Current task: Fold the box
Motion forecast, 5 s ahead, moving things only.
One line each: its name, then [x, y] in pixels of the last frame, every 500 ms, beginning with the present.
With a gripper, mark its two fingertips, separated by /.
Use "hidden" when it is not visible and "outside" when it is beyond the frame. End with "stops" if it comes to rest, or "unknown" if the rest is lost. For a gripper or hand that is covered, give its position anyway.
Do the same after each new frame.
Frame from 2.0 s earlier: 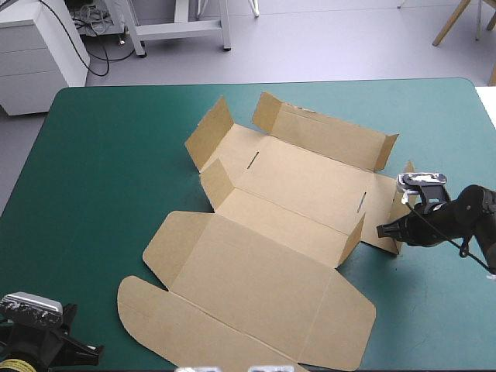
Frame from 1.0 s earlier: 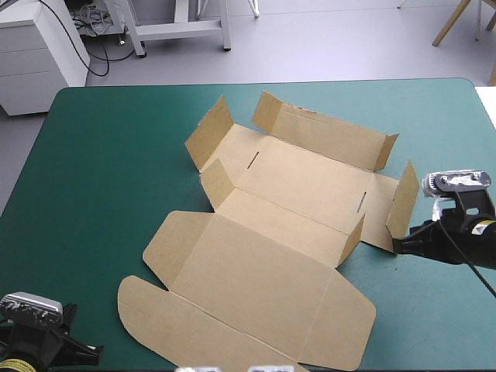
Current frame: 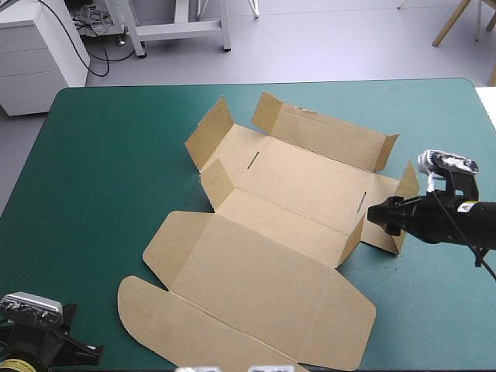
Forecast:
brown cardboard box: [270, 238] [270, 238] [270, 238] [270, 238] [268, 244] [272, 247] [291, 236] [289, 234] [273, 242] [269, 260] [266, 263]
right gripper: [369, 215]/[387, 231] [359, 220]/[386, 230] [340, 228]/[366, 236] [344, 233]/[356, 237] [344, 234]/[350, 236] [343, 225]/[348, 227] [345, 191]/[349, 191] [323, 168]/[326, 166] [292, 165]/[293, 161] [262, 180]/[262, 176] [260, 183]/[260, 178]

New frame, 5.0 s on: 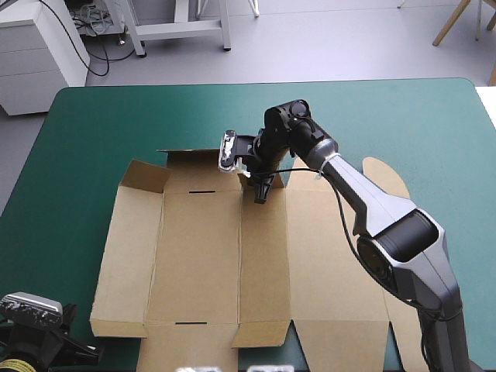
left gripper: [68, 312]/[74, 314] [68, 312]/[74, 314] [68, 312]/[74, 314] [68, 312]/[74, 314] [68, 312]/[74, 314] [71, 312]/[77, 314] [91, 307]/[96, 310] [107, 283]/[112, 286] [113, 251]/[118, 255] [106, 218]/[109, 222] [61, 224]/[61, 229]
right gripper: [259, 183]/[260, 179] [270, 179]/[273, 164] [342, 151]/[352, 134] [389, 172]/[400, 157] [416, 226]/[426, 218] [436, 274]/[444, 270] [427, 280]/[433, 276] [416, 286]/[422, 282] [413, 289]/[418, 285] stops

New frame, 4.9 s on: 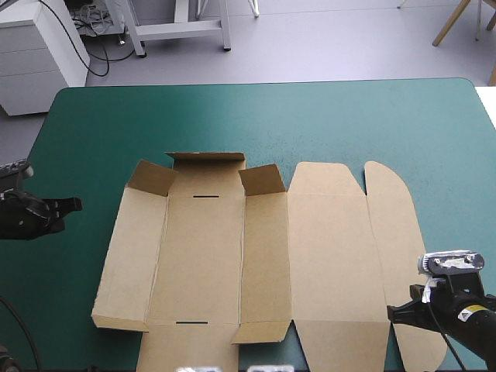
left gripper: [62, 222]/[62, 228] [57, 230]/[57, 235] [92, 249]/[92, 256] [122, 275]/[117, 282] [120, 276]/[117, 282] [119, 277]/[117, 282] [121, 278]/[118, 284] [127, 280]/[123, 287] [139, 284]/[131, 292] [143, 287]/[135, 293] [140, 278]/[138, 281]

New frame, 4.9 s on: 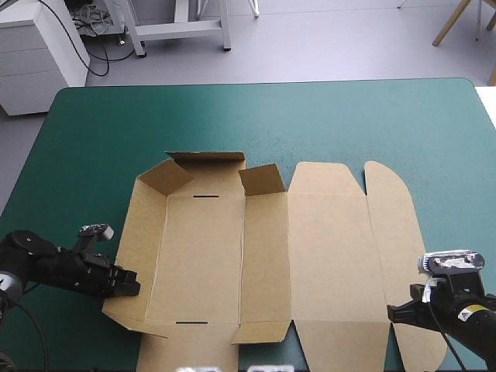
brown cardboard box: [271, 263] [265, 250] [279, 244] [308, 255] [319, 261] [320, 259] [320, 259] [320, 259] [317, 258] stops
left gripper: [139, 288]/[137, 291] [146, 214]/[143, 216] [180, 166]/[178, 165] [232, 160]/[232, 156] [256, 163]/[256, 158] [264, 163]/[264, 159] [264, 164]/[264, 159] [263, 164]/[263, 159] [259, 163]/[259, 158] [258, 164]/[258, 159] [254, 163]/[254, 158]
right gripper: [411, 291]/[416, 288] [411, 291]/[416, 288] [411, 291]/[416, 288] [411, 291]/[416, 288] [411, 291]/[416, 288] [411, 291]/[416, 288] [412, 260]/[417, 263] [413, 221]/[417, 232] [423, 159]/[423, 182] [415, 98]/[411, 121] [405, 130]/[402, 149]

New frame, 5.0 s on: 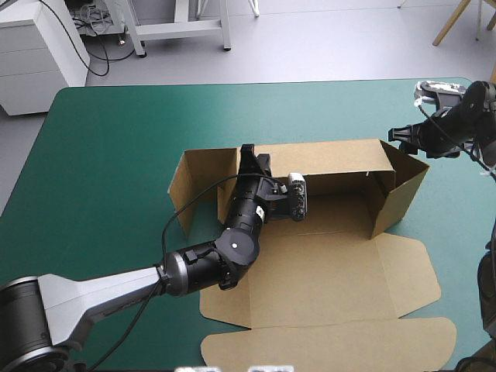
brown cardboard box: [315, 257] [312, 257] [312, 257] [311, 256] [309, 254] [305, 253] [300, 252] [301, 251] stops
left gripper: [254, 163]/[254, 158] [260, 162]/[260, 157] [260, 162]/[260, 157] [258, 161]/[258, 157] [256, 161]/[256, 156] [257, 167]/[259, 154] [267, 179]/[276, 153] [243, 175]/[259, 152] [161, 155]/[189, 147] [79, 136]/[119, 142] [65, 154]/[82, 161]
right gripper: [405, 130]/[401, 150] [393, 174]/[396, 198] [388, 197]/[403, 214] [380, 191]/[394, 206] [372, 186]/[385, 199] [364, 182]/[377, 194] [361, 181]/[372, 191] [360, 177]/[370, 184] [357, 168]/[367, 171] [354, 158]/[363, 159] [339, 161]/[350, 159]

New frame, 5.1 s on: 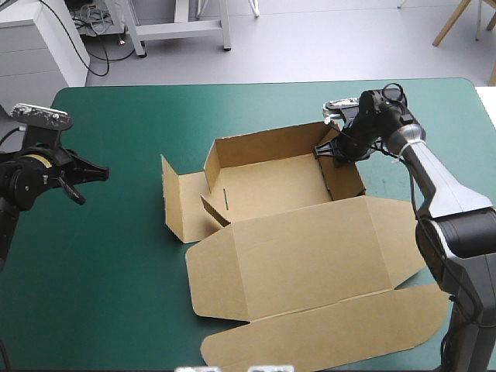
brown cardboard box: [300, 250] [300, 250] [300, 250] [304, 239] [312, 202] [301, 193] [285, 208] [261, 223] [241, 242] [222, 255] [217, 256]
left gripper: [66, 161]/[77, 168] [69, 166]/[73, 171] [78, 170]/[81, 175] [86, 169]/[89, 175] [124, 162]/[125, 168] [164, 149]/[164, 154] [171, 143]/[171, 149] [172, 154]/[172, 159] [174, 185]/[173, 190] [162, 193]/[160, 199] [143, 195]/[140, 198]
right gripper: [335, 164]/[347, 161] [339, 137]/[359, 135] [337, 158]/[351, 155] [345, 154]/[355, 152] [376, 121]/[384, 121] [381, 116]/[390, 116] [353, 130]/[362, 131] [319, 142]/[328, 143] [289, 155]/[297, 155] [268, 167]/[276, 167] [267, 170]/[275, 170]

